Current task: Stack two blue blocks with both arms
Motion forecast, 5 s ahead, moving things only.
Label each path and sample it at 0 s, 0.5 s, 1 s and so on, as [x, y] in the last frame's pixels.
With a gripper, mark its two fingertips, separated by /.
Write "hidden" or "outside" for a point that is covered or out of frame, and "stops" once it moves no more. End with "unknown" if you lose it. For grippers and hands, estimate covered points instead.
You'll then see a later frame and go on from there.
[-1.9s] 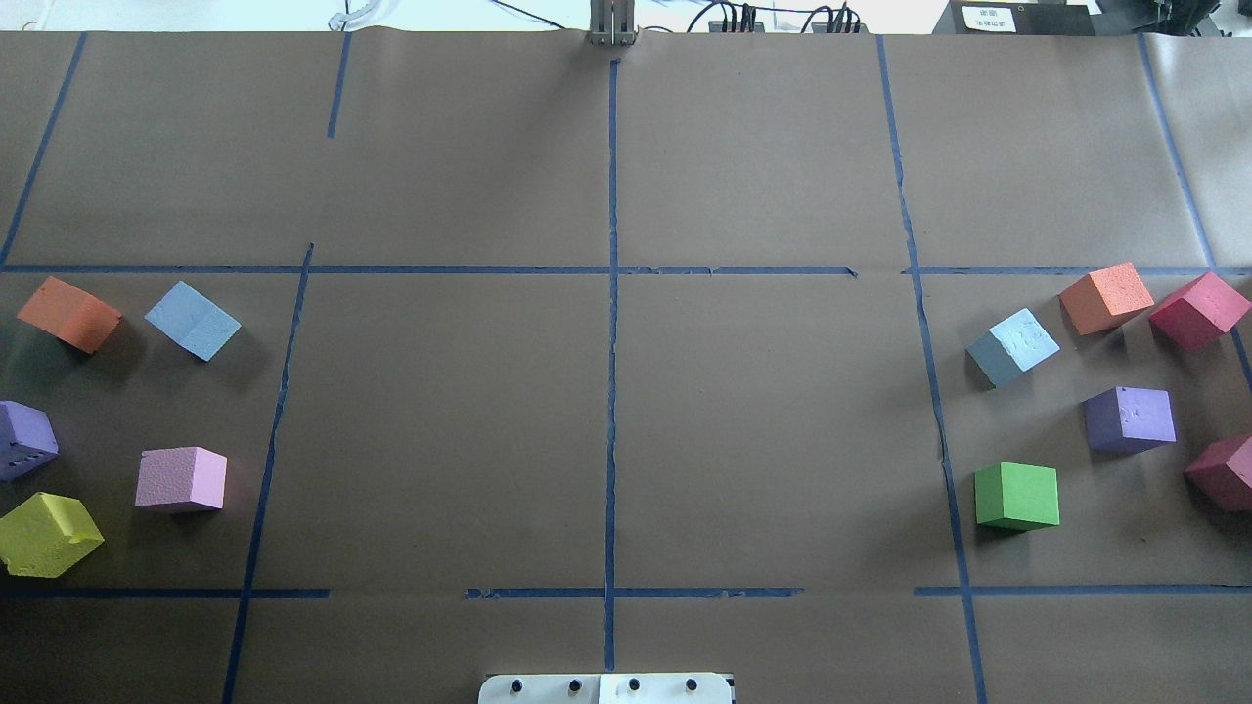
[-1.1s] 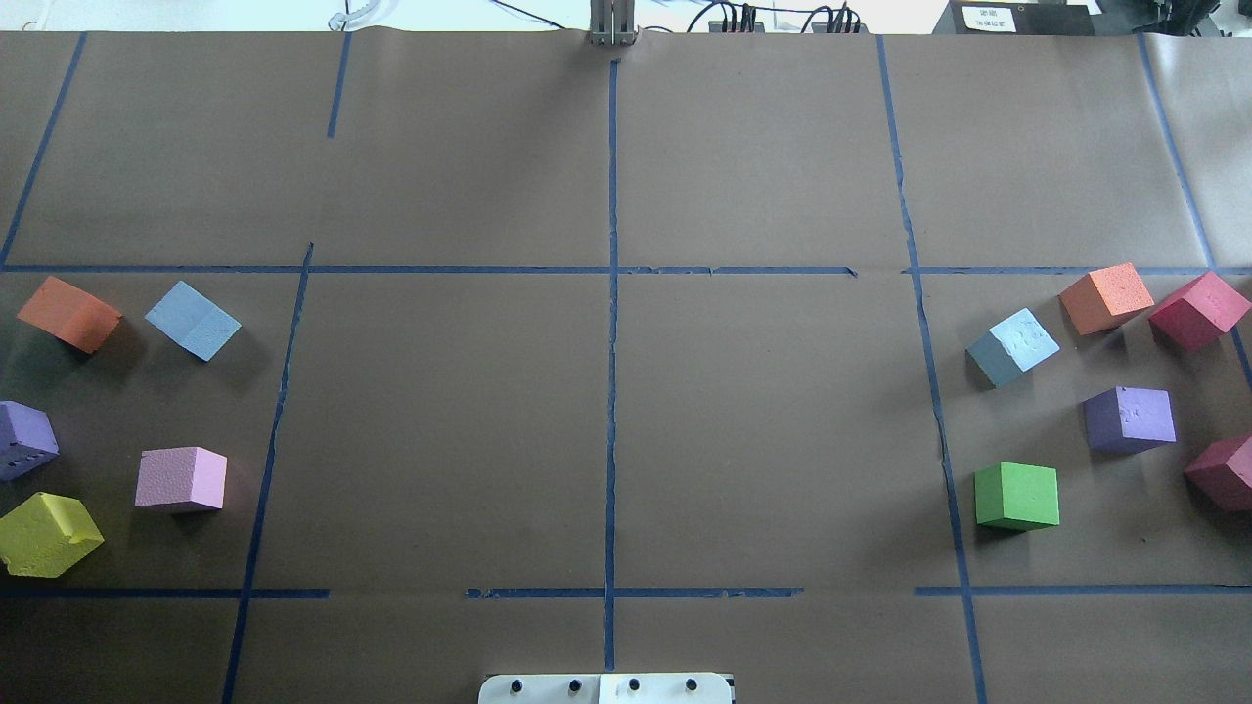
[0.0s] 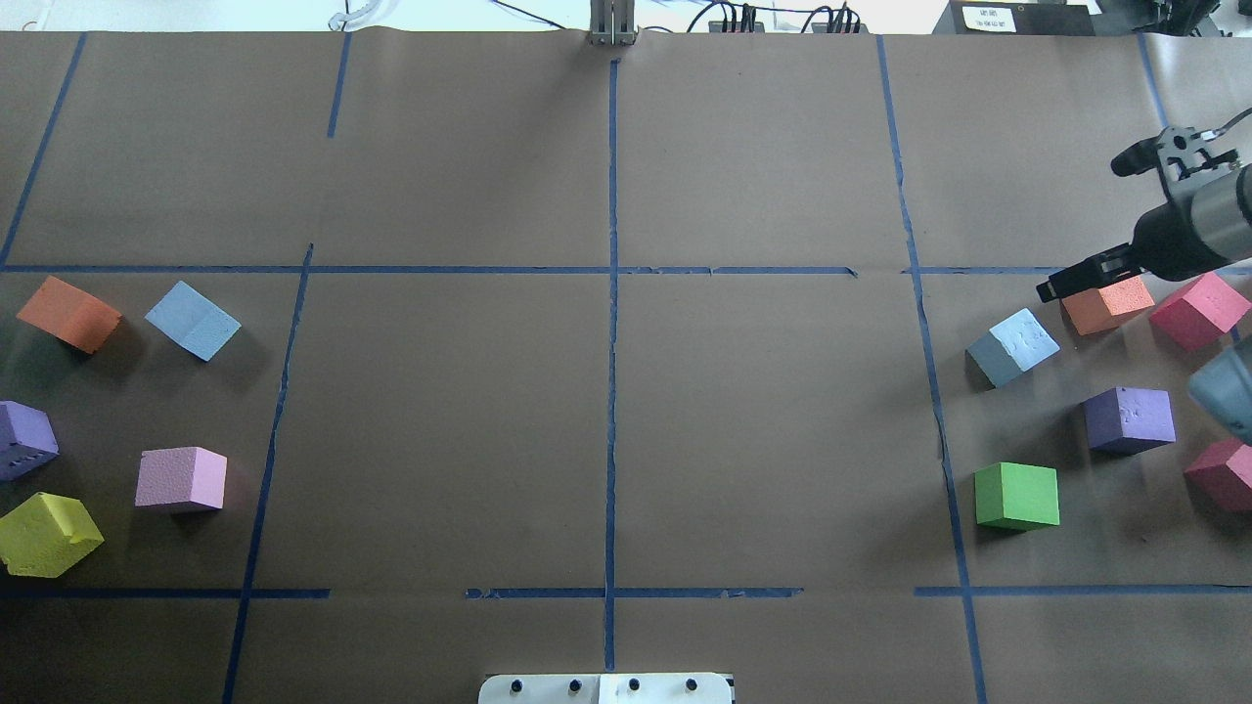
light blue block: [1013, 346] [1013, 346] [1012, 346] [1010, 346] [944, 325] [686, 332] [629, 354] [611, 362] stops
robot's left gripper: outside outside outside outside outside outside outside outside outside outside/[45, 260] [89, 247]/[147, 274]
robot's right gripper: [1047, 293]/[1105, 274] [996, 333]/[1051, 308] [987, 364]/[1040, 337] [997, 369]/[1032, 350] [883, 333]/[917, 325] [664, 341]/[705, 346] [602, 361]/[642, 369] [597, 369]/[639, 376] [587, 324]/[661, 341] [725, 274]/[802, 299] [772, 284]/[848, 305]

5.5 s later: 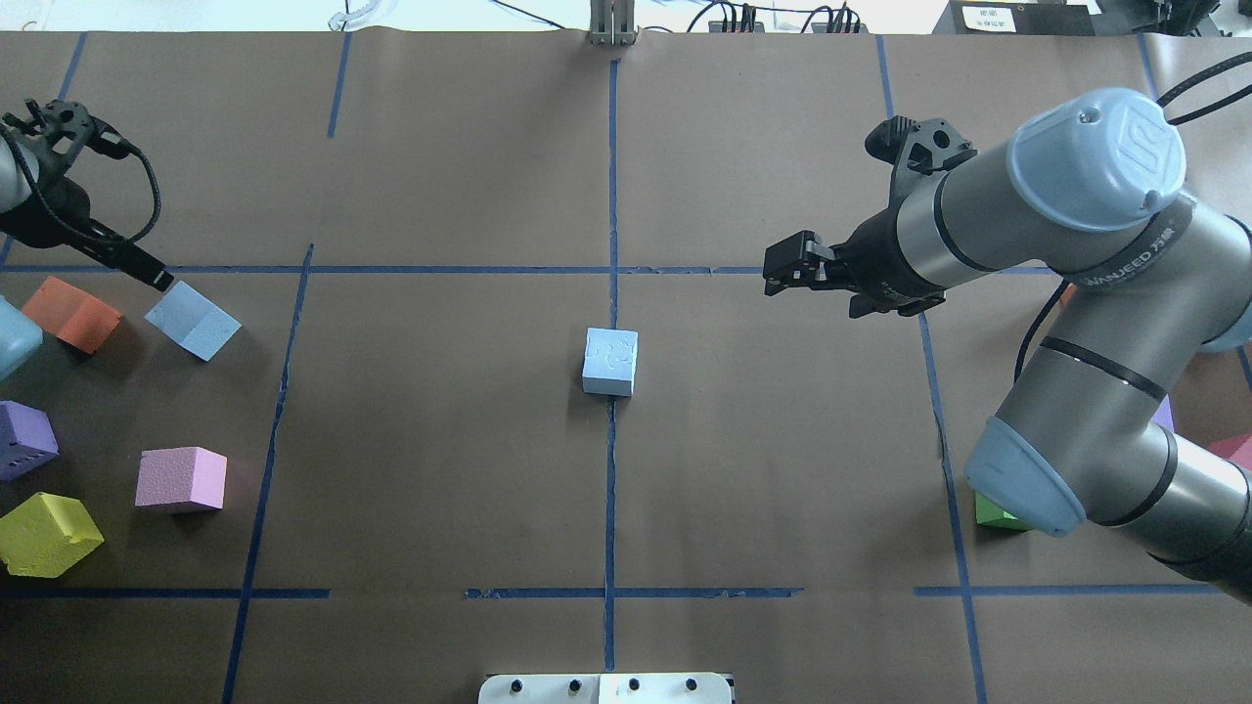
light blue block: [192, 321] [194, 321] [197, 322] [200, 323] [275, 290] [438, 316] [581, 353] [604, 354] stops
robot's left gripper: [136, 266]/[187, 302] [155, 297]/[203, 333] [169, 318]/[214, 355] [179, 327]/[211, 353] [250, 300]/[286, 315] [462, 344]/[507, 350] [560, 374]/[607, 381] [579, 372]/[626, 380] stops
robot's right gripper: [774, 292]/[850, 311] [771, 297]/[847, 315] [770, 298]/[846, 316] [764, 308]/[840, 325] [792, 299]/[868, 316] [906, 279]/[983, 289] [924, 278]/[1000, 286] stops

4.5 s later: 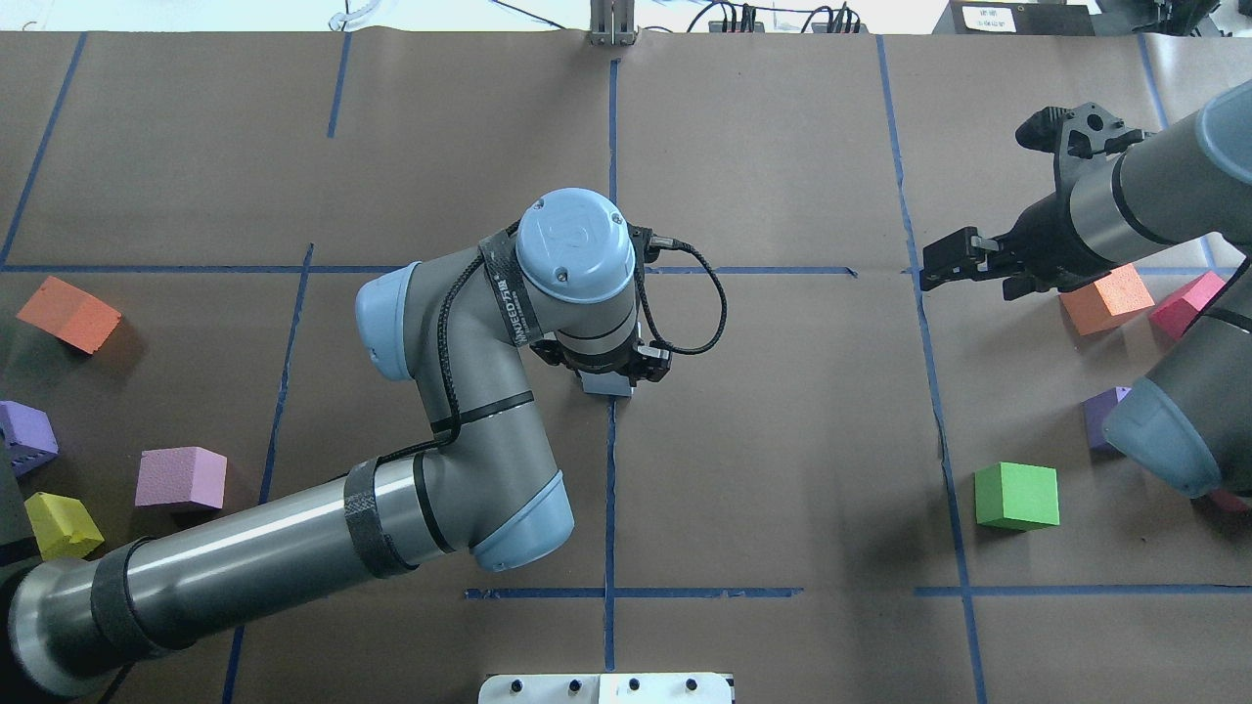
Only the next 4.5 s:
robot's left gripper: [585, 369]/[631, 377] [587, 368]/[633, 376] [570, 358]/[645, 371] [534, 316]/[616, 327] [346, 260]/[432, 275] outside/[46, 229] outside outside outside outside
robot's right gripper: [927, 282]/[1004, 290] [928, 283]/[1005, 292] [929, 283]/[1006, 292] [933, 284]/[1009, 292] [1004, 260]/[1081, 262] [1188, 236]/outside outside outside stops

